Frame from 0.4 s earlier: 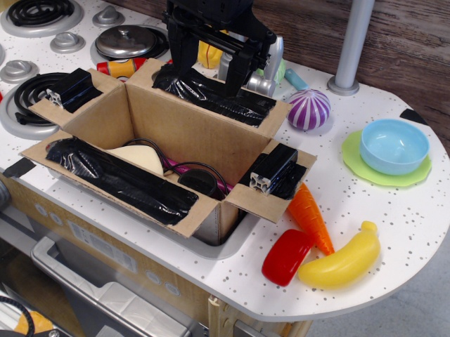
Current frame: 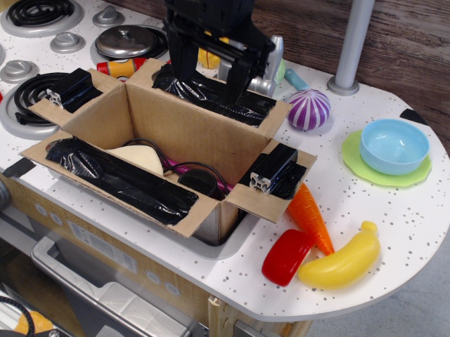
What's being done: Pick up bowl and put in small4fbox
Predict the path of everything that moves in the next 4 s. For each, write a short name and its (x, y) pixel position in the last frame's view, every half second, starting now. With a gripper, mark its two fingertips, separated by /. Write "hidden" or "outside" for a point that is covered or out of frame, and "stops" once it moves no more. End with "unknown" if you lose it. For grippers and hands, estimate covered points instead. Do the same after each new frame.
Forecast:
light blue bowl: (394, 146) (394, 146) (394, 146) (394, 146) (394, 147) (374, 133) (341, 111) (309, 89) (289, 75)
black robot gripper: (183, 81)/(231, 103) (279, 98)/(322, 122) (374, 116)/(414, 141) (415, 136)/(447, 164) (400, 154)/(430, 185) (377, 149)/(403, 178) (349, 130)/(368, 152) (321, 111)/(334, 126) (304, 99)/(313, 110)

